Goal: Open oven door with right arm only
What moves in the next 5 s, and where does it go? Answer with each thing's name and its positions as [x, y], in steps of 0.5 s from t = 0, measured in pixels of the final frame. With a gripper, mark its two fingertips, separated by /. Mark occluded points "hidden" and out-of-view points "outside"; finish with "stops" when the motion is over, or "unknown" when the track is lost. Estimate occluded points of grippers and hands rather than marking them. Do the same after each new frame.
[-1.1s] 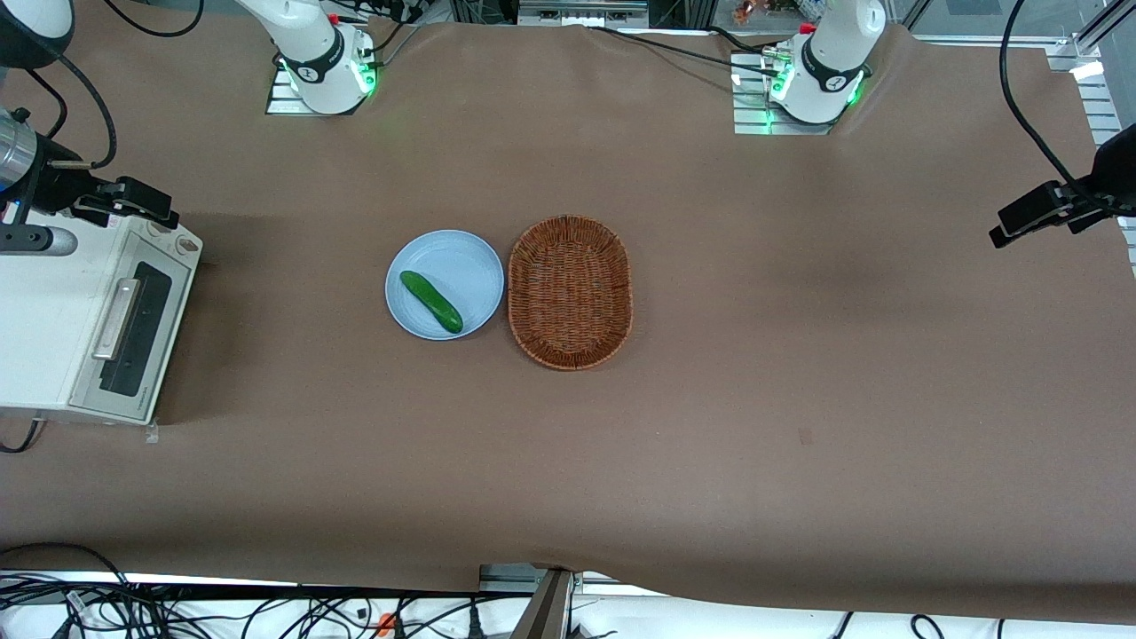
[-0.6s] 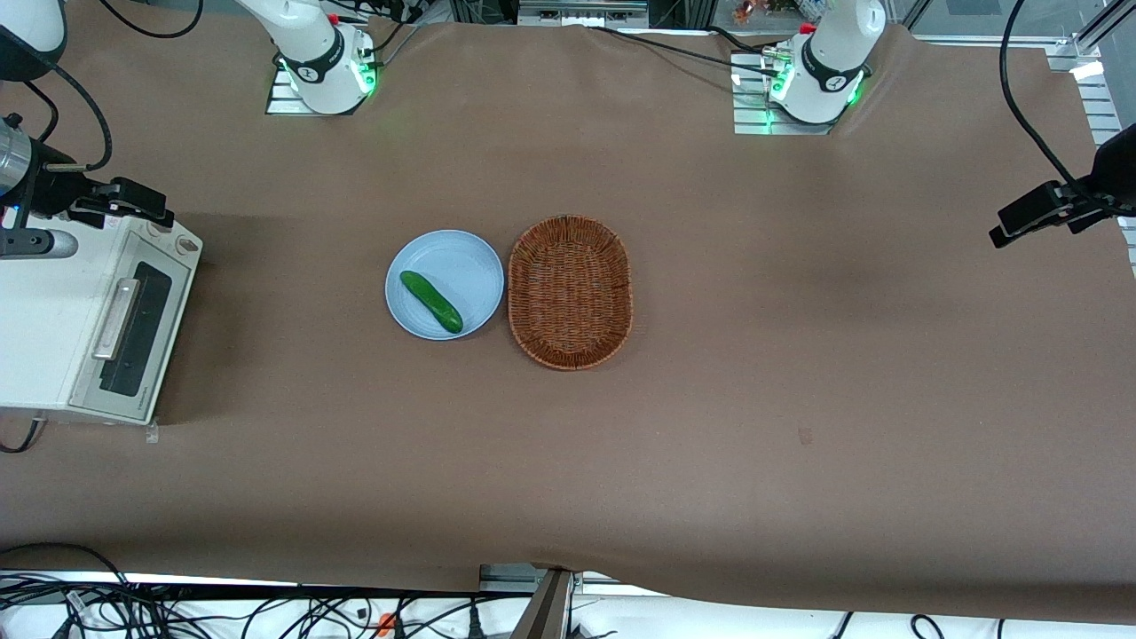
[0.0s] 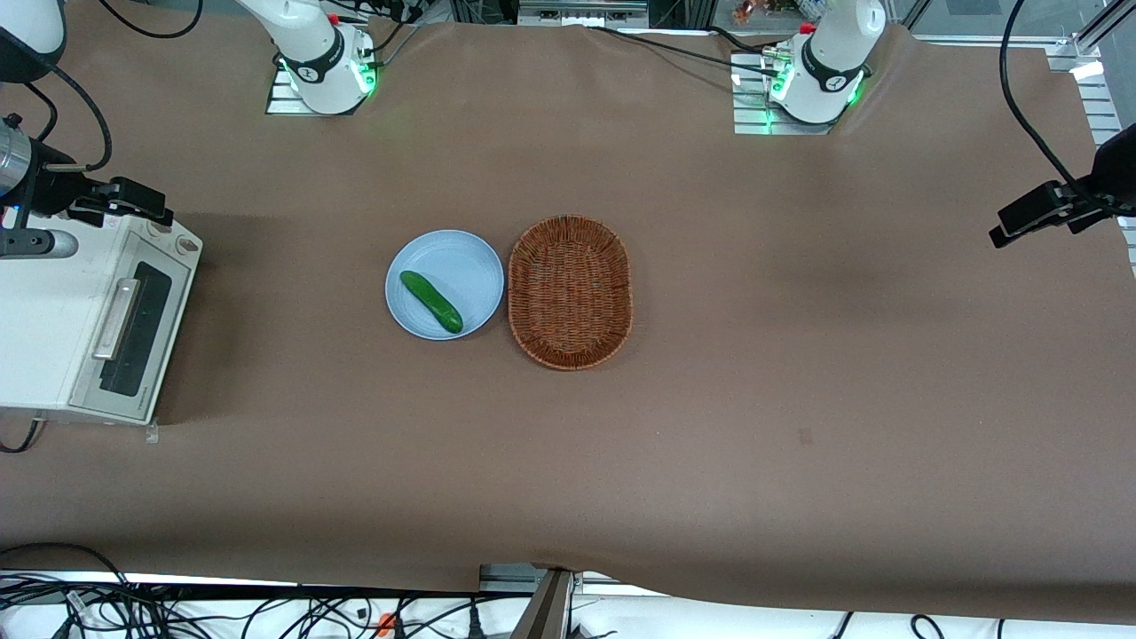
toaster oven door: [133, 330] [133, 330] [133, 330] [133, 330] [133, 330] [133, 330] [133, 330] [133, 330] [144, 331] [157, 331] [169, 332]
gripper: [106, 221]/[169, 220] [115, 228]/[176, 227] [118, 229]/[177, 228] [147, 226]/[160, 226] [122, 238]/[122, 238] [122, 309]/[123, 309] [113, 315]/[113, 316] [115, 319]/[115, 319] [116, 319]/[116, 319] [150, 322]/[150, 322] [190, 327]/[191, 327]

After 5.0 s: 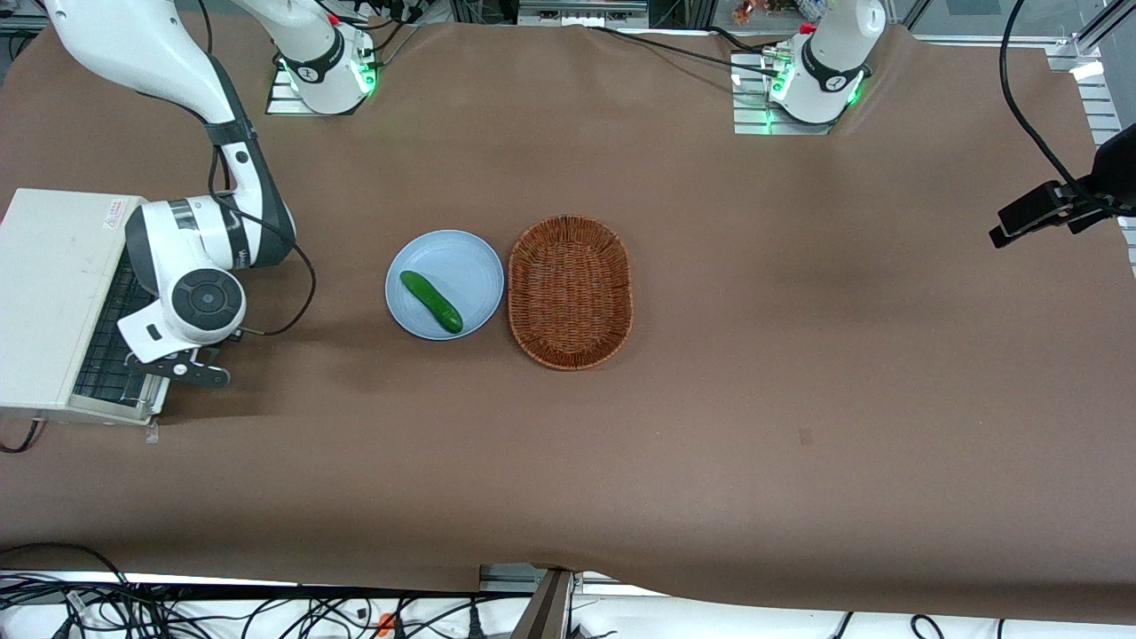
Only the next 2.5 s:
toaster oven door: [170, 332] [184, 337] [197, 342] [210, 346] stops
gripper: [194, 328]/[194, 328] [239, 342]/[240, 343] [270, 341]/[271, 341] [294, 346]/[302, 348] [203, 304]/[257, 305] [93, 222]/[162, 225]

